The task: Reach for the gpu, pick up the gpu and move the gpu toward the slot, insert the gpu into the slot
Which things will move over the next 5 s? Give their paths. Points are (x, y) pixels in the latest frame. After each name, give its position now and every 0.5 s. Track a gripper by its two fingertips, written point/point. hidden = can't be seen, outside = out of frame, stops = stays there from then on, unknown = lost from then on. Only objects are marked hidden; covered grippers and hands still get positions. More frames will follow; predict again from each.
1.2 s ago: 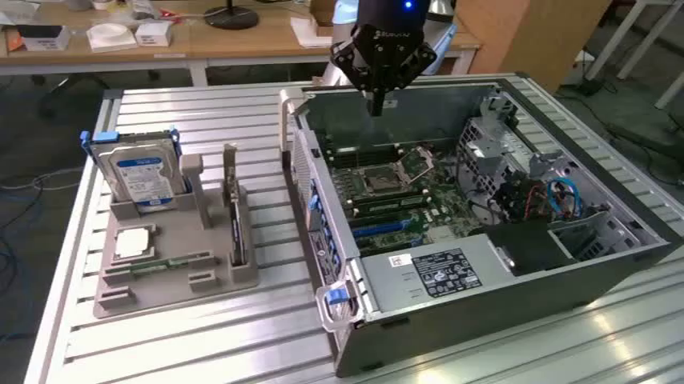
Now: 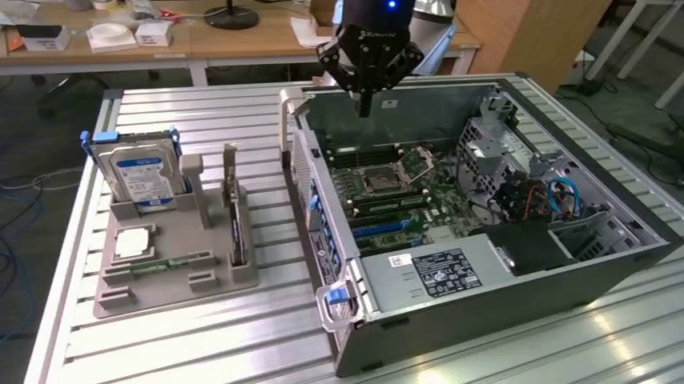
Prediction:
gripper: (363, 114)/(363, 114) (350, 115)/(349, 115) (336, 117)/(336, 117) (320, 118)/(320, 118) (304, 120)/(304, 120) (290, 121)/(290, 121) (276, 123)/(276, 123) (260, 124)/(260, 124) (244, 126)/(244, 126) (228, 128)/(227, 128) (212, 130)/(212, 130)

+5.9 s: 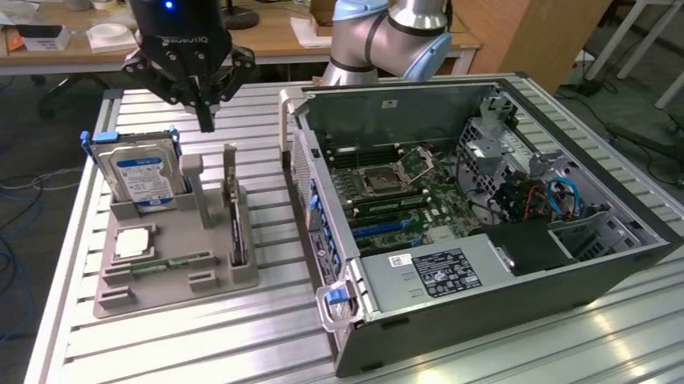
gripper: (209, 130)/(209, 130) (209, 130)/(209, 130) (215, 130)/(202, 131) (223, 129)/(194, 131) (227, 128)/(189, 132) (227, 134)/(190, 138) (229, 141)/(192, 145) (230, 147)/(194, 151) (232, 155)/(196, 159) (234, 168)/(198, 173) (237, 179)/(201, 184)

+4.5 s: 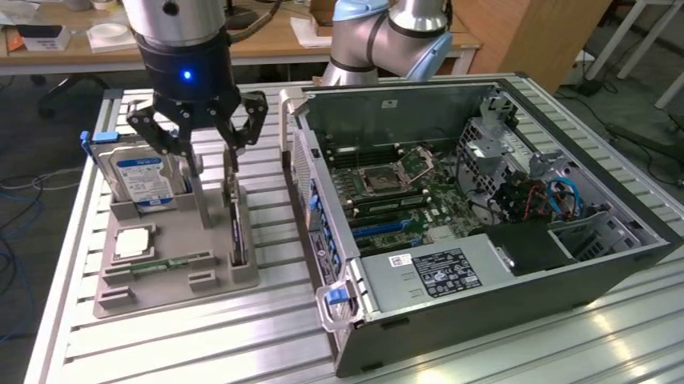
gripper: (234, 168)/(198, 173) (237, 179)/(201, 184) (244, 183)/(208, 188) (249, 188)/(214, 192) (250, 192)/(216, 197) (250, 196)/(217, 202) (250, 200)/(218, 207) (252, 205)/(220, 211) (253, 209)/(221, 215) (253, 213)/(222, 219) (254, 217)/(223, 223)

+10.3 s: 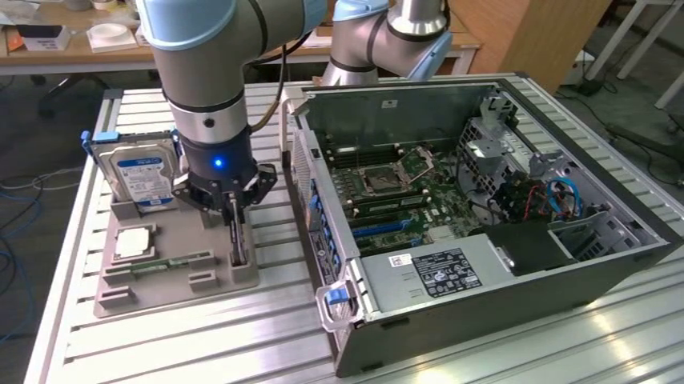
graphics card: (235, 219) (235, 218) (234, 212) (232, 201) (230, 190) (227, 178) (225, 166) (223, 154) (220, 139) (217, 124) (215, 108)
gripper: (241, 221)/(230, 222) (241, 221)/(230, 222) (240, 217)/(229, 218) (239, 207)/(227, 208) (237, 196)/(225, 198) (235, 185)/(223, 186) (233, 173)/(220, 174) (231, 160)/(218, 161) (229, 146)/(215, 147) (227, 131)/(212, 132) (224, 115)/(209, 116)

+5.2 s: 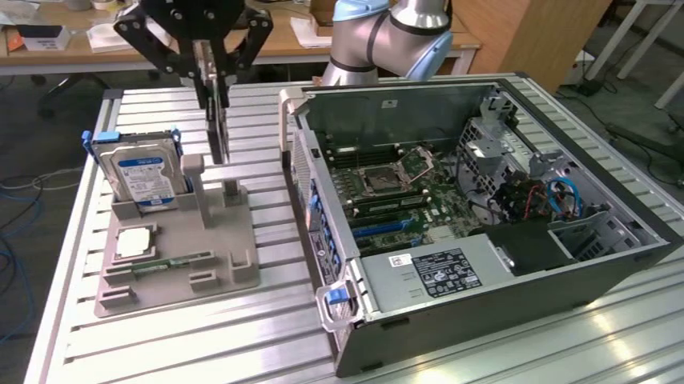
graphics card: (214, 102) (228, 99) (246, 97) (262, 95) (277, 94) (291, 93) (308, 93) (327, 93) (340, 94) (352, 94) (360, 94)
gripper: (223, 109)/(208, 110) (233, 103)/(217, 104) (249, 100)/(234, 102) (265, 98)/(250, 99) (279, 96)/(265, 97) (293, 94)/(279, 95) (304, 97)/(290, 97) (326, 96)/(312, 96) (341, 95)/(328, 95) (354, 94)/(341, 94) (366, 93)/(354, 93)

